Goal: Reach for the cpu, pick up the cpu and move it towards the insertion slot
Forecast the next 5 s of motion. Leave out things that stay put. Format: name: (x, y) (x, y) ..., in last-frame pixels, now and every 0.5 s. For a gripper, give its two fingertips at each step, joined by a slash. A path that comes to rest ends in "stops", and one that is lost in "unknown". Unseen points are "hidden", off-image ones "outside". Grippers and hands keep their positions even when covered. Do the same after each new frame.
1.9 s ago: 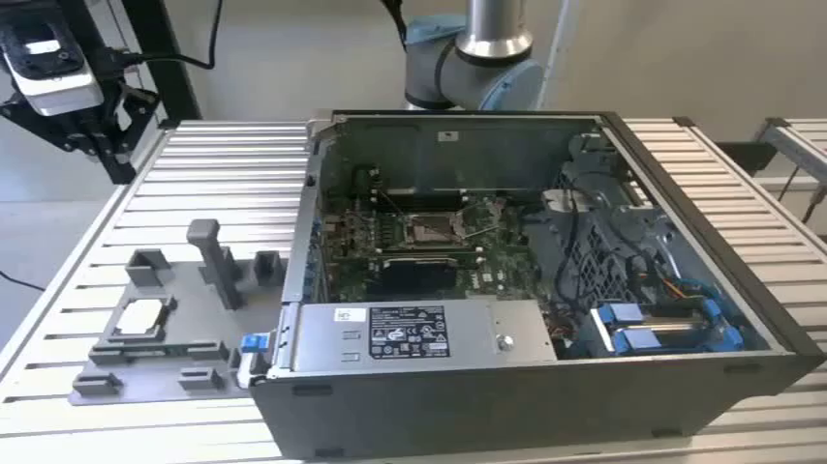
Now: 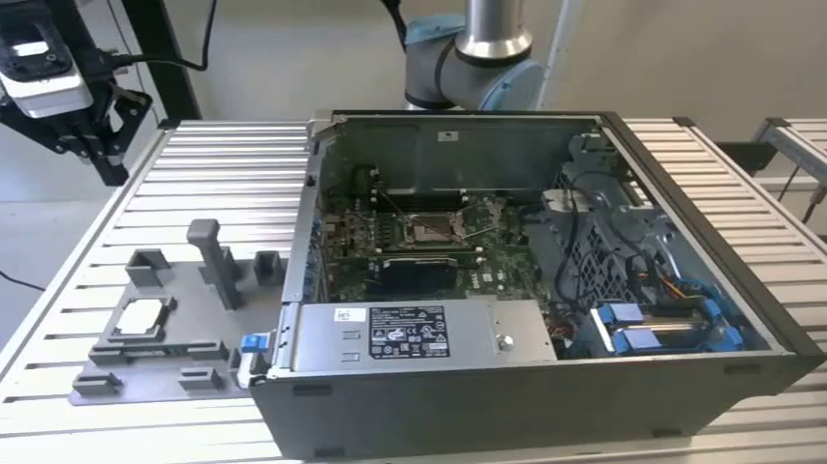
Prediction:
gripper: (128, 178)/(128, 178) (113, 182)/(113, 182) (106, 185)/(106, 185) (104, 186)/(104, 186) (142, 175)/(51, 177) (141, 175)/(51, 177) (142, 176)/(51, 178) (143, 179)/(54, 182) (145, 182)/(56, 185) (147, 186)/(58, 189) (148, 188)/(60, 191)

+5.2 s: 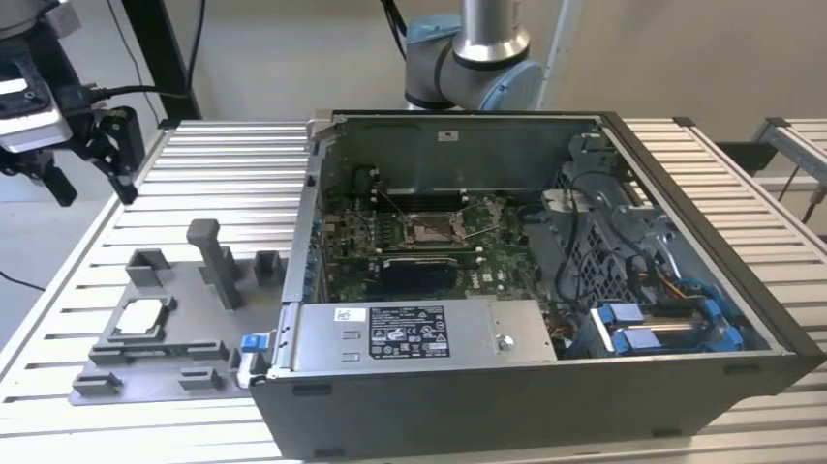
gripper: (149, 190)/(61, 193) (150, 192)/(63, 195) (152, 195)/(65, 199) (153, 198)/(67, 201) (154, 201)/(69, 204) (156, 203)/(71, 206) (157, 205)/(73, 209) (158, 208)/(75, 211) (159, 210)/(76, 214) (161, 213)/(78, 216) (162, 216)/(80, 220)

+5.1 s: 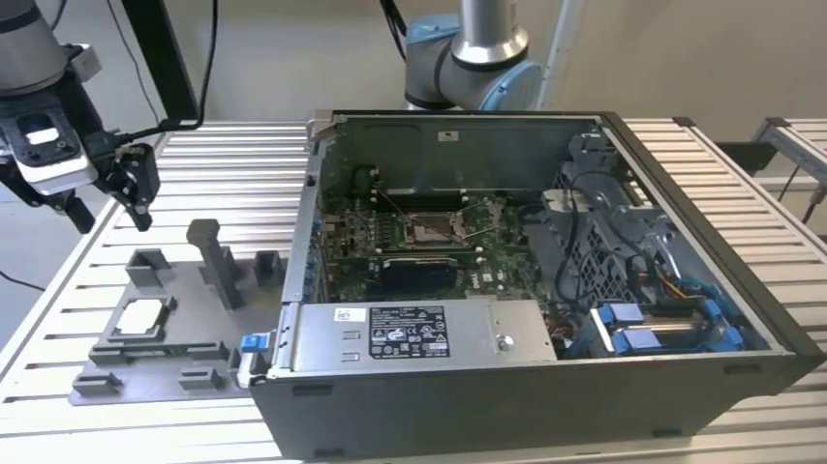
gripper: (163, 217)/(81, 221) (165, 222)/(84, 225) (167, 225)/(87, 228) (168, 228)/(89, 232) (170, 231)/(91, 234) (171, 233)/(93, 237) (173, 236)/(94, 240) (174, 239)/(96, 242) (175, 241)/(98, 245) stops

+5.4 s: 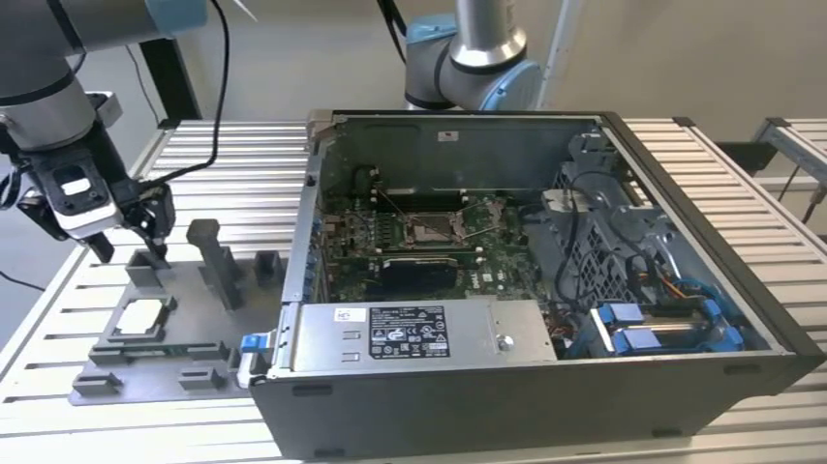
gripper: (178, 247)/(102, 251) (179, 249)/(104, 253) (180, 251)/(105, 255) (181, 253)/(106, 257) (182, 255)/(108, 259) (183, 257)/(109, 261) (183, 260)/(109, 264) (182, 267)/(108, 271) (183, 270)/(110, 273) stops

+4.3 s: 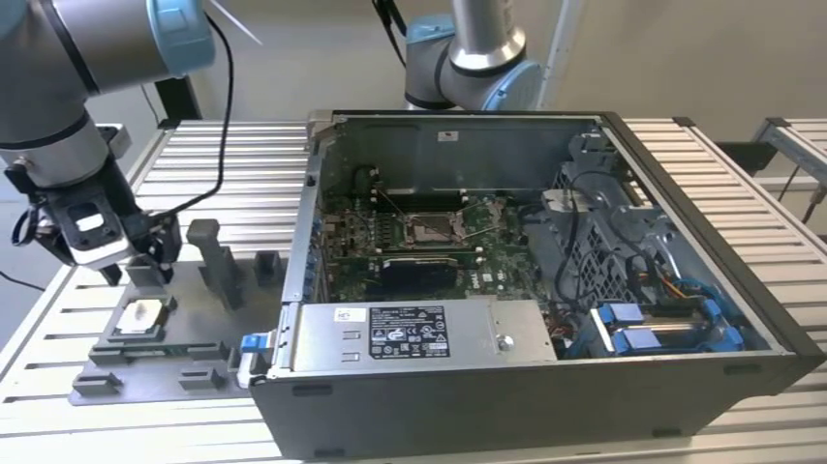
gripper: (184, 271)/(111, 275) (185, 273)/(112, 277) (186, 275)/(113, 278) (187, 277)/(114, 281) (184, 283)/(111, 287) (181, 290)/(106, 294) (180, 294)/(105, 298) (180, 298)/(106, 302) (180, 302)/(106, 306) stops

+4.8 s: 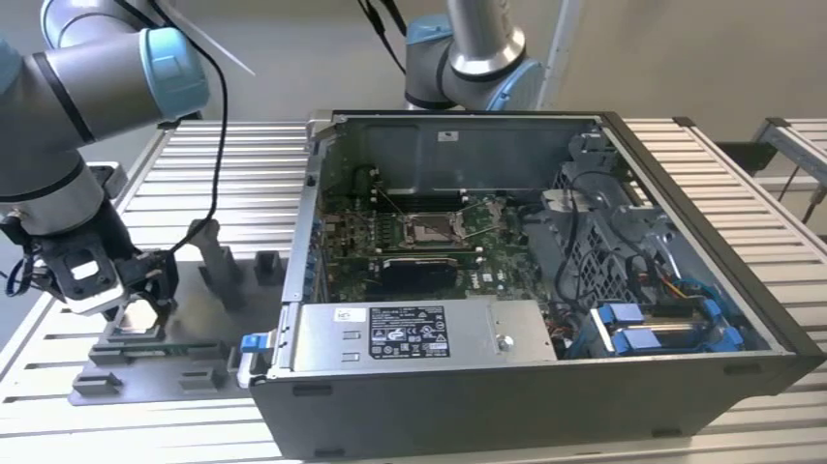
gripper: (181, 306)/(107, 310) (181, 307)/(108, 311) (181, 307)/(108, 312) (181, 308)/(108, 312) (182, 308)/(108, 312) (174, 310)/(119, 313) (149, 316)/(149, 316) (149, 316)/(149, 316) (149, 315)/(149, 315) (148, 313)/(148, 313) (145, 309)/(145, 309)

